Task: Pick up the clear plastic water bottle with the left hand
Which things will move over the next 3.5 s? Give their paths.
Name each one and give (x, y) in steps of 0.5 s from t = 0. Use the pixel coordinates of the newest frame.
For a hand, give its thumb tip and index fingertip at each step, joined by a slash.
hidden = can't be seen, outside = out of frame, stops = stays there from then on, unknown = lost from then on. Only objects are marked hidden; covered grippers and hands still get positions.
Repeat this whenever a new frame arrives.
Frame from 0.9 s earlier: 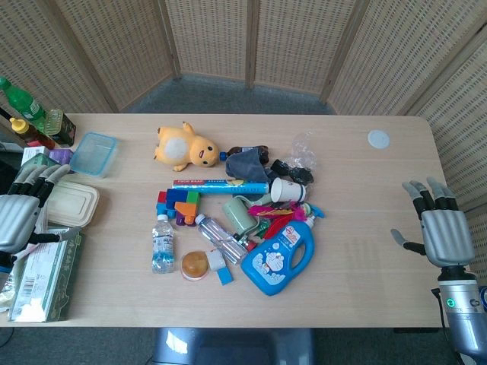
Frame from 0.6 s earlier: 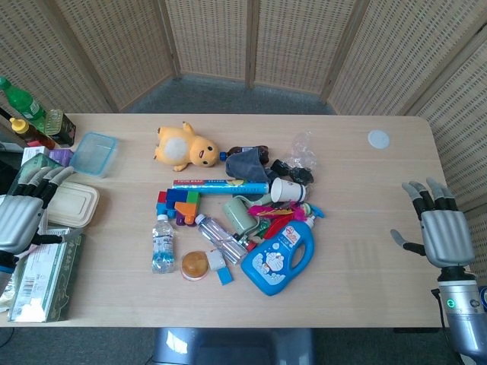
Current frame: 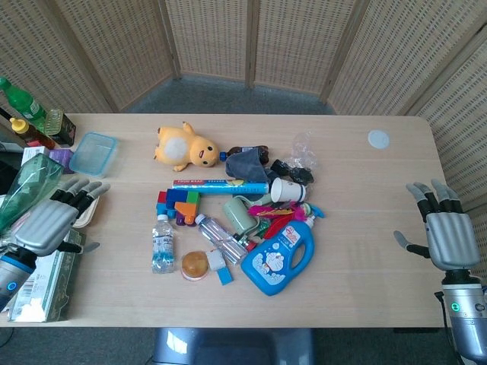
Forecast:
clear water bottle with white cap: (163, 245) (163, 245) (163, 245) (163, 245) (163, 245) (158, 252) (154, 239) (132, 202)
left robot hand: (98, 244)/(109, 186) (109, 264)/(142, 220) (123, 271)/(161, 235) (138, 268)/(175, 238) (150, 265)/(186, 239) (155, 264)/(177, 255) (150, 253)/(170, 238) (132, 217)/(150, 196)
right robot hand: (396, 232)/(408, 186) (401, 233)/(415, 186) (407, 233)/(423, 186) (418, 234)/(436, 187) (424, 235)/(443, 187) (424, 235)/(444, 187) (424, 235)/(444, 187) (416, 236)/(435, 188)

